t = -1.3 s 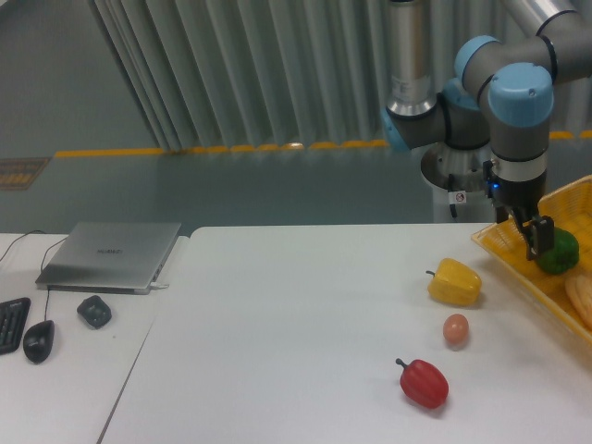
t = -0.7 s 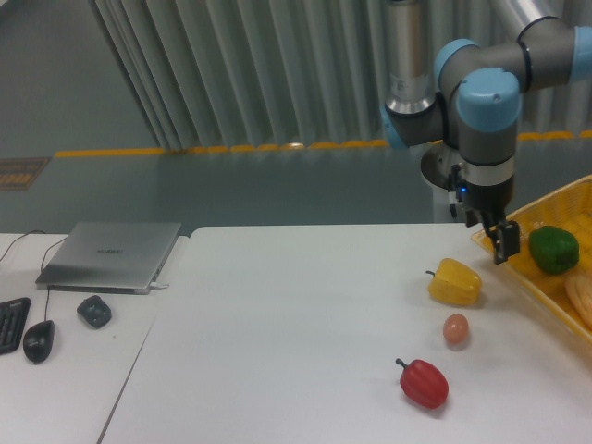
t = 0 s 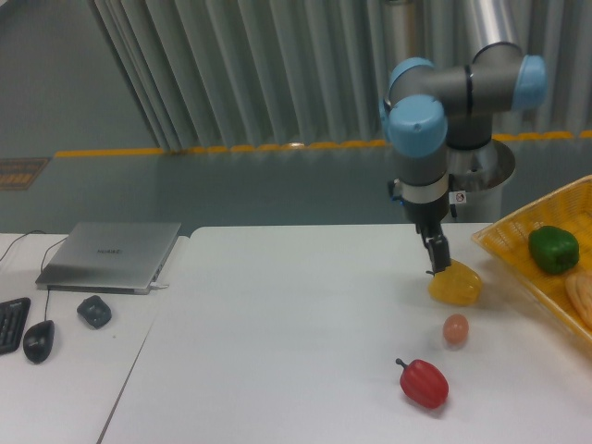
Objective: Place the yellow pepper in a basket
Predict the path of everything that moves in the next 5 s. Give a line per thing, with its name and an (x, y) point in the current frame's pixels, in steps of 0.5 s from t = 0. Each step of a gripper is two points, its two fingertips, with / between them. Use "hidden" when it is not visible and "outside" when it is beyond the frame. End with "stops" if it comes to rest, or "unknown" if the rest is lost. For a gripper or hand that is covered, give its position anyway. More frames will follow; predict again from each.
gripper: (436, 267)/(420, 233) (424, 281)/(421, 243) (439, 280)/(439, 241) (449, 279)/(448, 240) (451, 287)/(450, 247) (453, 289)/(452, 249) (453, 294)/(452, 254) (456, 296)/(456, 255) stops

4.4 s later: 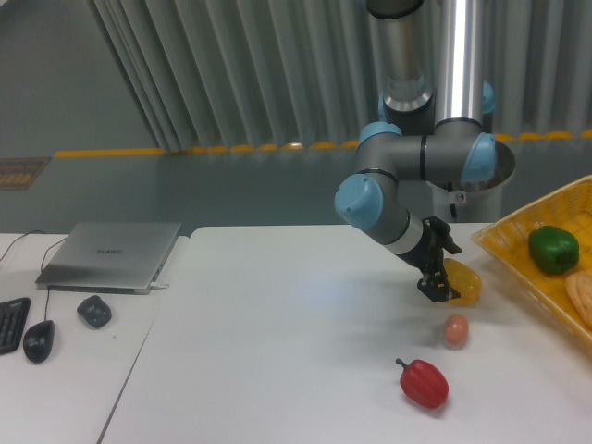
yellow bell pepper: (455, 283) (455, 283) (455, 283) (457, 282) (460, 273) (494, 251) (525, 249) (540, 262) (547, 273) stops
gripper: (456, 295)/(456, 255) (458, 294)/(458, 253) (454, 299)/(452, 259) (456, 293)/(454, 268) (457, 278)/(457, 264) (487, 248)/(483, 235) (530, 246)/(517, 233) (554, 251)/(535, 237) (579, 261)/(537, 230) outside/(562, 233) outside/(579, 240)

